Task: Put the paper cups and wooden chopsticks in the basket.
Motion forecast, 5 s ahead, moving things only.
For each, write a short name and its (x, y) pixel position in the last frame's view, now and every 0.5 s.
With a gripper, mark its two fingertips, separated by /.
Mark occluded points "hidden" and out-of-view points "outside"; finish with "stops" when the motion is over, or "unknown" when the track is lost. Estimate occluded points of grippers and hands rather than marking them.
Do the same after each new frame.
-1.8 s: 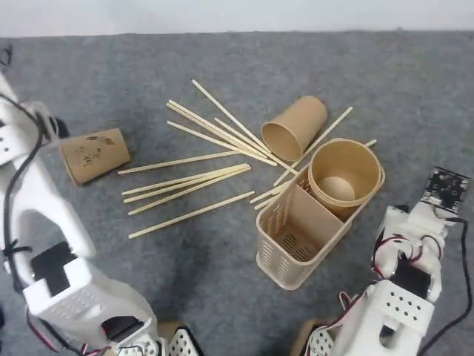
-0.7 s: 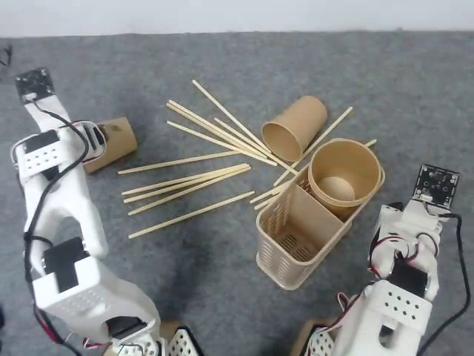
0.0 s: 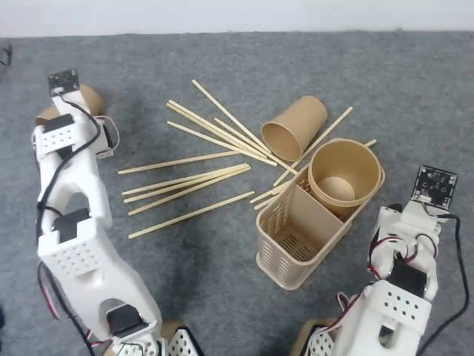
printed brown paper cup: (72, 114) (73, 118) (71, 116) (77, 120) (85, 135) (87, 140) (65, 166) (38, 197) (15, 236) hidden hidden
left gripper: (94, 136)/(87, 139) (33, 102)/(25, 108) (61, 90)/(53, 95) (79, 105)/(71, 108) (87, 118)/(79, 120) (90, 123)/(82, 124) (106, 146)/(98, 146) (108, 154)/(101, 153) (54, 191)/(46, 189) outside outside

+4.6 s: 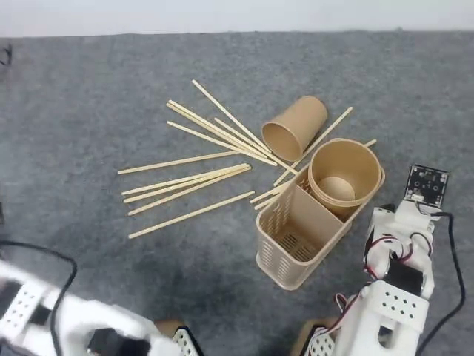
printed brown paper cup: hidden hidden hidden (19, 236) (2, 265) (1, 265) (1, 265) (9, 245) (30, 217) (52, 192) (34, 208)
left gripper: outside outside outside (31, 191)/(24, 193) (96, 161)/(88, 158) outside outside outside outside outside (24, 169)/(16, 172)
right gripper: (390, 205)/(398, 207) (388, 205)/(396, 207) (386, 205)/(393, 207) (384, 205)/(391, 207) (384, 205)/(391, 207) (384, 205)/(391, 207) (384, 205)/(391, 207) (383, 205)/(390, 206) stops

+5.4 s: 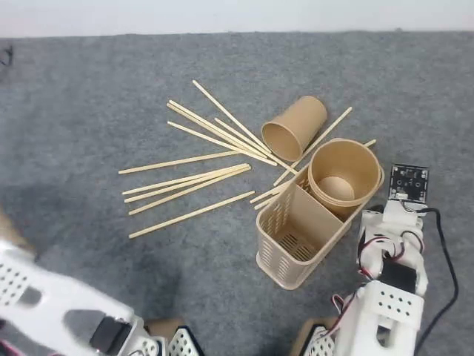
printed brown paper cup: (5, 234) (3, 239) (43, 224) (84, 208) (124, 192) (144, 190) (140, 189) stops
left gripper: outside outside outside (59, 187)/(53, 187) (95, 167)/(88, 166) (133, 138)/(127, 135) (100, 133)/(93, 130) (70, 176)/(64, 170) (85, 213)/(80, 206) (122, 228)/(117, 220) (128, 226)/(125, 216)

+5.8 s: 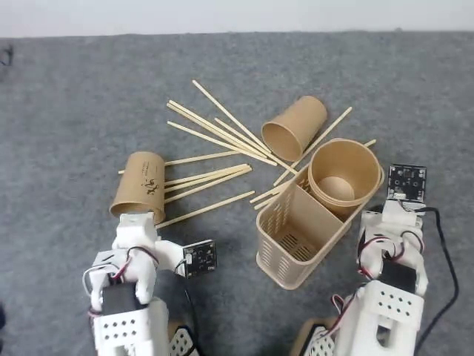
printed brown paper cup: (140, 187) (140, 187) (142, 188) (142, 188) (142, 186) (142, 183) (141, 181) (144, 181) (147, 182) (182, 165) (261, 143)
left gripper: (139, 223)/(139, 211) (139, 222)/(139, 210) (134, 217)/(136, 200) (117, 189)/(104, 174) (120, 189)/(105, 174) (128, 197)/(116, 180) (135, 205)/(127, 187) (140, 190)/(133, 178) (144, 169)/(139, 164) (161, 154)/(156, 149) (238, 136)/(233, 131)

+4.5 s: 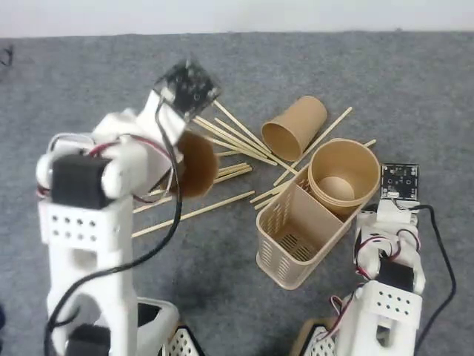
printed brown paper cup: (182, 165) (261, 143) (309, 151) (356, 159) (352, 171) (344, 174) (339, 175) (337, 173) (316, 169) (264, 160) (264, 170)
beige plastic basket: (315, 217) (315, 217) (315, 217) (315, 217) (315, 217) (315, 217) (315, 217) (314, 216) (291, 211) (240, 200) (237, 203)
stack of brown paper cups: (343, 179) (343, 179) (343, 179) (343, 179) (345, 180) (342, 180) (338, 180) (336, 178) (315, 174) (264, 168) (264, 177)
left gripper: (161, 154)/(156, 149) (238, 136)/(233, 131) (284, 146)/(278, 141) (329, 155)/(323, 150) (334, 167)/(322, 156) (321, 169)/(302, 149) (301, 182)/(275, 155) (283, 203)/(260, 181) (262, 195)/(253, 186) (213, 171)/(207, 162) (207, 180)/(196, 161)
right gripper: (375, 205)/(382, 206) (387, 208)/(394, 210) (399, 212)/(406, 215) (412, 216)/(419, 219) (415, 217)/(421, 220) (413, 216)/(420, 219) (413, 216)/(419, 219) stops

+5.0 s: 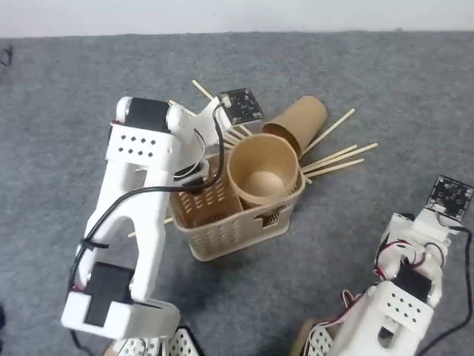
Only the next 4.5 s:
beige plastic basket: (237, 203) (234, 201) (233, 200) (233, 200) (233, 200) (233, 200) (231, 201) stops
left gripper: (207, 180)/(196, 161) (203, 176)/(175, 151) (129, 153)/(89, 163) (123, 197)/(89, 210) (127, 203)/(94, 216) (128, 204)/(95, 218) stops
right gripper: (410, 214)/(417, 217) (399, 205)/(407, 207) (382, 170)/(390, 171) (344, 158)/(352, 156) (312, 151)/(321, 148) (301, 146)/(312, 142) (297, 148)/(311, 143) (292, 150)/(307, 144) (293, 149)/(307, 143) (297, 148)/(308, 143)

